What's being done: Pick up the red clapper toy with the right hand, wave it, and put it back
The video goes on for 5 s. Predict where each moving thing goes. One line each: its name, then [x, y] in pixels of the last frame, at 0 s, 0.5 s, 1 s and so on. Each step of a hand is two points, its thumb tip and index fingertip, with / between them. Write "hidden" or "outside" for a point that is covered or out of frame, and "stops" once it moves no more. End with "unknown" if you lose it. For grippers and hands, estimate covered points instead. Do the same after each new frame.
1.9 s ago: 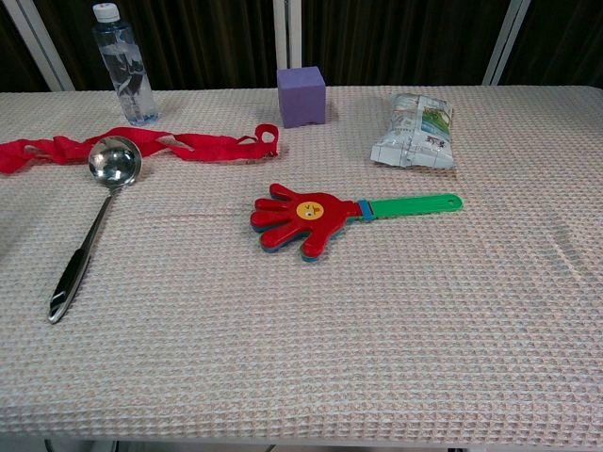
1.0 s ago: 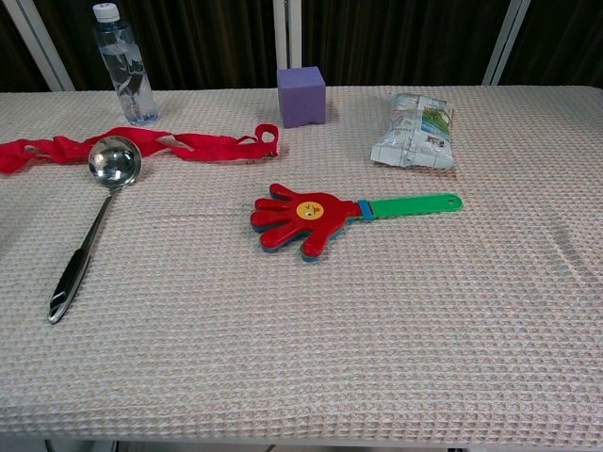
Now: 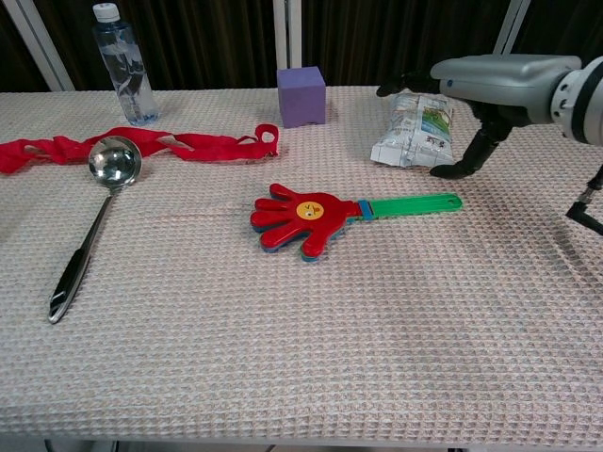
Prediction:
red hand-shaped clapper toy: [343, 215] [343, 215] [343, 215] [343, 215] [343, 215] [343, 215] [343, 210] [337, 161] [361, 55] [410, 2] [385, 60]
right robot hand: [433, 172]/[379, 92] [370, 208]/[325, 137] [361, 222]/[322, 155] [358, 226]/[328, 172] [360, 226]/[339, 195] [357, 224]/[341, 198] [354, 216]/[342, 193] [350, 167]/[342, 148] [371, 74]/[374, 52] [396, 0]/[396, 0] [396, 68]/[391, 49]

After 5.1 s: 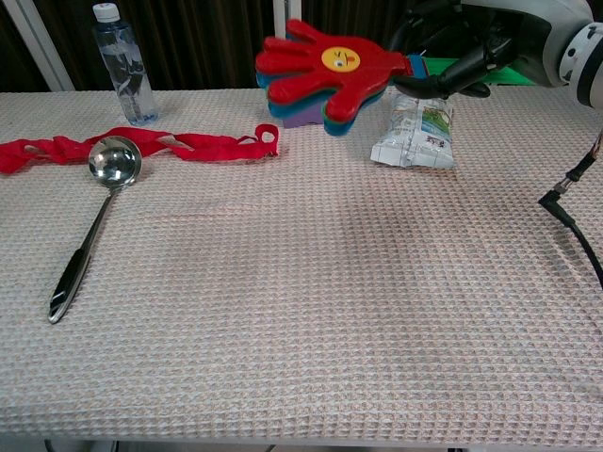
red hand-shaped clapper toy: [381, 72] [407, 83] [492, 0] [514, 0] [418, 64] [441, 18] [505, 0] [431, 3] [326, 71] [288, 150] [280, 203]
right robot hand: [396, 82]/[390, 58] [425, 85]/[416, 58] [462, 0]/[464, 0] [490, 0]/[495, 0] [432, 72]/[423, 45] [440, 20]/[434, 13] outside [354, 11]/[352, 4] [332, 82]/[329, 66] [298, 162]/[295, 141] [343, 161]/[344, 95]

